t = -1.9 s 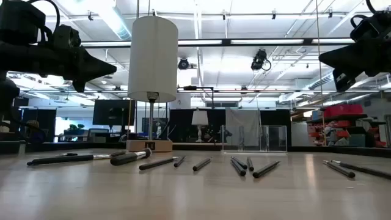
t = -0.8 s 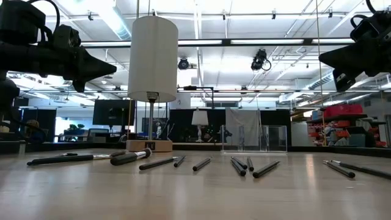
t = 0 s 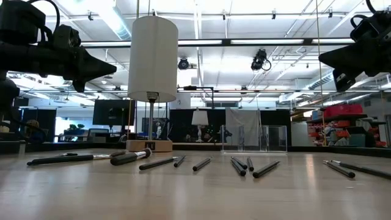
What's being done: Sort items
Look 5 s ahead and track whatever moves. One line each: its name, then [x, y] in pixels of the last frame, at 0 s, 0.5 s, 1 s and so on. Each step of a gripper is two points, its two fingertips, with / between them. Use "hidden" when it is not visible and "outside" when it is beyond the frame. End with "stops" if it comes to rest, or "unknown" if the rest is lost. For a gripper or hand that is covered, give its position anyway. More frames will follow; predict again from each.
slim black makeup brush: [339, 169] [339, 169] [339, 169] [339, 169] [339, 169] [339, 169] [339, 169] [332, 168] [324, 168] [342, 167] [356, 166]
long black brush with small tip: [363, 169] [363, 169] [363, 169] [363, 169] [363, 169] [363, 169] [363, 169] [365, 169] [368, 169] [352, 168] [339, 167]
robot's right gripper: [320, 59]/[319, 60] [314, 46]/[313, 47] [300, 66]/[300, 66] [314, 82]/[313, 82] [293, 70]/[292, 72] [341, 110]/[346, 119] [346, 146]/[363, 149] [341, 166]/[356, 164] [350, 181]/[360, 176] [362, 184]/[365, 182] [345, 177]/[346, 177]

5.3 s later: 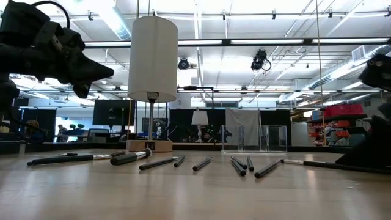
slim black makeup brush: [354, 166] [361, 166] [360, 166] [359, 166] [358, 166] [355, 165] [342, 149] [292, 84] hidden hidden hidden
long black brush with small tip: [337, 167] [337, 167] [337, 167] [339, 167] [338, 167] [335, 168] [331, 169] stops
robot's left gripper: [113, 76]/[112, 75] [107, 70]/[107, 70] [105, 62]/[104, 61] [105, 62]/[104, 62] [105, 62]/[104, 62] [102, 60]/[102, 60] [95, 50]/[94, 50] [104, 57]/[103, 56] [143, 63]/[137, 59] outside outside
robot's right gripper: [357, 180]/[358, 179] [368, 167]/[368, 166] [364, 167]/[364, 167] [356, 177]/[361, 176] [347, 179]/[349, 177] [353, 176]/[353, 176] [318, 144]/[318, 144] [268, 77]/[268, 77] [219, 6]/[219, 6] outside outside

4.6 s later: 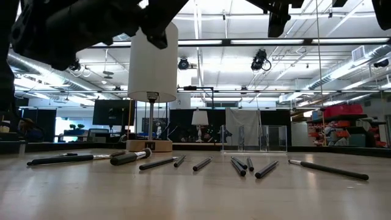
slim black makeup brush: hidden hidden hidden [239, 10] [234, 32] [224, 67] [221, 93] [224, 106] [229, 116] [227, 123] [225, 128]
robot's left gripper: outside outside outside outside [213, 25]/[213, 25] [224, 57]/[224, 57] [218, 77]/[219, 76] [220, 93]/[220, 93] [225, 103]/[225, 103] [222, 109]/[223, 108] [220, 110]/[223, 108]
robot's right gripper: outside outside outside outside outside [298, 50]/[300, 63] [277, 81]/[282, 89] [276, 80]/[281, 88] [272, 81]/[278, 89] stops

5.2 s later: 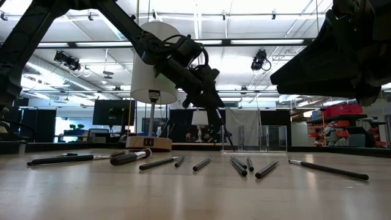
fan-shaped makeup brush: [79, 158] [79, 158] [79, 158] [79, 158] [79, 158] [79, 158] [76, 156] [71, 158] stops
flat black makeup brush: [53, 159] [53, 159] [53, 159] [53, 159] [53, 159] [53, 159] [51, 159] [45, 159] [42, 158] [37, 157] [37, 157]
robot's left gripper: [219, 109]/[224, 105] [223, 89]/[228, 85] [231, 48]/[234, 42] [162, 84]/[163, 80] [102, 115]/[106, 112] [93, 113]/[98, 109] [89, 152]/[97, 154] [83, 163]/[91, 164] [82, 163]/[87, 164] [85, 161]/[86, 161] [97, 155]/[97, 155]
robot's right gripper: [272, 80]/[277, 89] [271, 80]/[277, 89] [271, 81]/[277, 90] [256, 94]/[268, 107] [229, 116]/[244, 115] [209, 109]/[222, 107] [196, 90]/[207, 93] [198, 88]/[208, 91] [201, 88]/[210, 89] [237, 76]/[241, 74] [244, 90]/[244, 88]

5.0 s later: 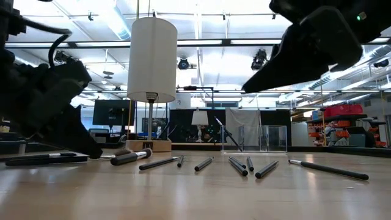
fan-shaped makeup brush: [68, 159] [68, 159] [68, 159] [68, 159] [68, 159] [70, 158] [70, 154] [82, 136] [143, 69] [174, 27] [184, 26]
robot's left gripper: [97, 155]/[97, 155] [92, 159]/[94, 159] [64, 161]/[63, 165] [67, 165]/[65, 168] [78, 166]/[78, 169] [78, 168]/[78, 169] [76, 159]/[76, 159] [95, 138]/[95, 138] [160, 67]/[160, 65] [183, 24]/[182, 21] [184, 23]/[183, 19]
robot's right gripper: [244, 90]/[244, 88] [242, 89]/[243, 88] [242, 89]/[243, 88] [241, 88]/[242, 87] [241, 87]/[242, 86] [243, 91]/[244, 89] [243, 92]/[244, 89] [242, 91]/[243, 89] [216, 87]/[214, 96] [183, 34]/[185, 43] [189, 5]/[189, 13]

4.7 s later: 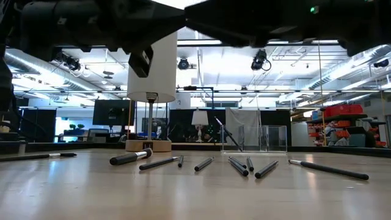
fan-shaped makeup brush: [178, 21] [190, 31] [201, 41] [260, 65] [277, 86] [276, 108] [274, 122] [273, 126] [274, 129] [277, 131] [277, 131]
robot's left gripper: [184, 22]/[184, 18] [184, 23]/[183, 18] [186, 25]/[183, 15] [174, 79]/[176, 74] [173, 85]/[175, 81] stops
robot's right gripper: [187, 14]/[187, 24] [189, 7]/[189, 11] [203, 38]/[203, 38] [262, 56]/[263, 56] [274, 89]/[274, 89] [271, 115]/[272, 115] [271, 120]/[272, 120] [268, 118]/[273, 120] [270, 95]/[276, 98] [257, 62]/[259, 66] [281, 44]/[281, 45]

